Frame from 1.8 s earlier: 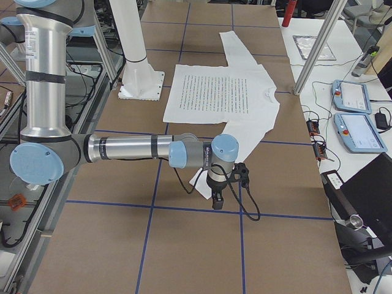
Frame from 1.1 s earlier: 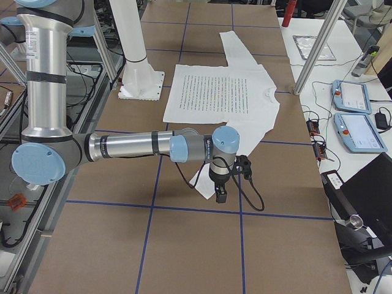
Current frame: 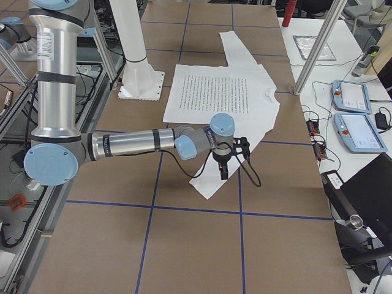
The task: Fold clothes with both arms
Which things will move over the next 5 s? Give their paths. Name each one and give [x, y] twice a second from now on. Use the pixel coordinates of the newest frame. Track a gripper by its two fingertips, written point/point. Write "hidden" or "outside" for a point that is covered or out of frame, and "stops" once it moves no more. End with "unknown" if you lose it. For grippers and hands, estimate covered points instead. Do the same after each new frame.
white long-sleeved printed shirt: [228, 103] [228, 103] [228, 103] [228, 103] [228, 103] [229, 103] [229, 101] [229, 99] [230, 96] [228, 93] [228, 92]
robot's right gripper: [220, 159]/[223, 177] [205, 164]/[204, 181] [198, 174]/[197, 189] [197, 175]/[196, 189] [196, 179]/[194, 191] [196, 181]/[196, 187] [204, 173]/[204, 173] [226, 148]/[226, 148] [249, 111]/[249, 111] [249, 83]/[249, 83] [243, 72]/[243, 72]

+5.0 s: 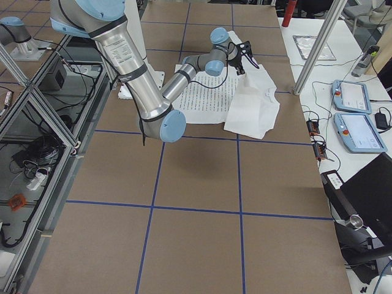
robot's right gripper: [243, 71]/[243, 72] [237, 70]/[237, 71] [231, 74]/[231, 75] [231, 71]/[233, 78] [234, 75]/[236, 84] [234, 82]/[236, 91] [234, 83]/[236, 91] [234, 84]/[235, 85] [236, 78]/[236, 80] [237, 70]/[237, 78] [238, 68]/[239, 77]

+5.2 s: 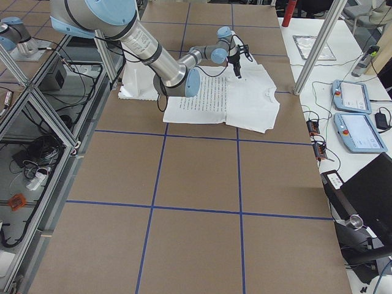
robot's left gripper: outside/[224, 0] outside/[227, 4] [229, 11]/[229, 15] [224, 23]/[224, 27] [221, 30]/[220, 34] [220, 33]/[220, 36] [220, 34]/[220, 36] [221, 35]/[221, 35] [226, 31]/[226, 32] [234, 30]/[234, 30] [238, 35]/[238, 35]
robot's right gripper: [239, 69]/[240, 78] [242, 71]/[244, 79] [247, 87]/[251, 98] [245, 96]/[250, 108] stops

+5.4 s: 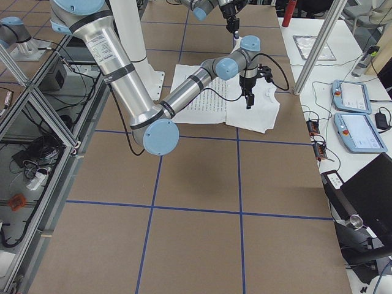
robot's left gripper: [236, 41]/[237, 41] [232, 49]/[232, 49] [226, 63]/[226, 63] [221, 79]/[221, 79] [218, 90]/[219, 90] [213, 82]/[214, 84] [222, 57]/[220, 60] [226, 46]/[223, 49] stops
robot's right gripper: [244, 97]/[248, 108] [243, 97]/[248, 108] [243, 97]/[248, 109] [242, 98]/[247, 110] [242, 98]/[246, 110] [237, 95]/[241, 107] [239, 87]/[241, 97] [240, 83]/[240, 91] [232, 88]/[233, 94] [230, 92]/[231, 96] [229, 98]/[232, 100]

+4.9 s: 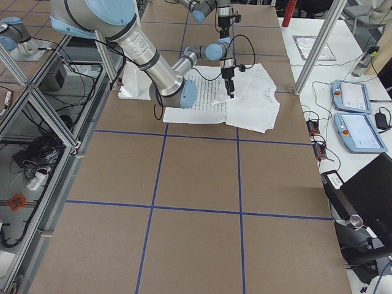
robot's left gripper: [226, 46]/[223, 49] [226, 46]/[223, 49] [226, 46]/[223, 49] [226, 46]/[223, 50] [226, 47]/[223, 50] [226, 47]/[223, 50] [226, 47]/[223, 50] [225, 47]/[222, 50] [209, 51]/[207, 55] [187, 57]/[186, 62] [179, 62]/[178, 67]
robot's right gripper: [229, 96]/[232, 99] [233, 106]/[238, 107] [236, 99]/[240, 103] [228, 96]/[230, 101] [227, 98]/[229, 102] [229, 106]/[234, 108] [235, 109]/[241, 110] [226, 106]/[231, 114] [209, 106]/[210, 117] [187, 105]/[186, 116] [182, 105]/[181, 116]

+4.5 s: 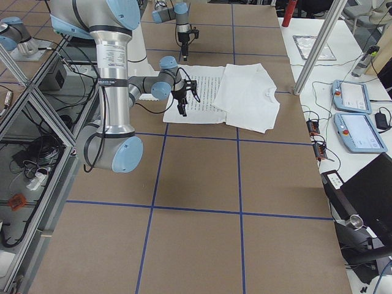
robot's left gripper: [188, 57]/[187, 61] [179, 62]/[178, 67] [177, 64]/[177, 69] [177, 66]/[177, 67] [179, 66]/[178, 66] [181, 63]/[181, 63] stops
robot's right gripper: [187, 105]/[186, 116] [182, 105]/[181, 116] [182, 105]/[181, 116] [182, 105]/[181, 116] [181, 105]/[181, 117] [178, 109]/[177, 122] [172, 114]/[171, 124] [168, 116]/[167, 123] stops

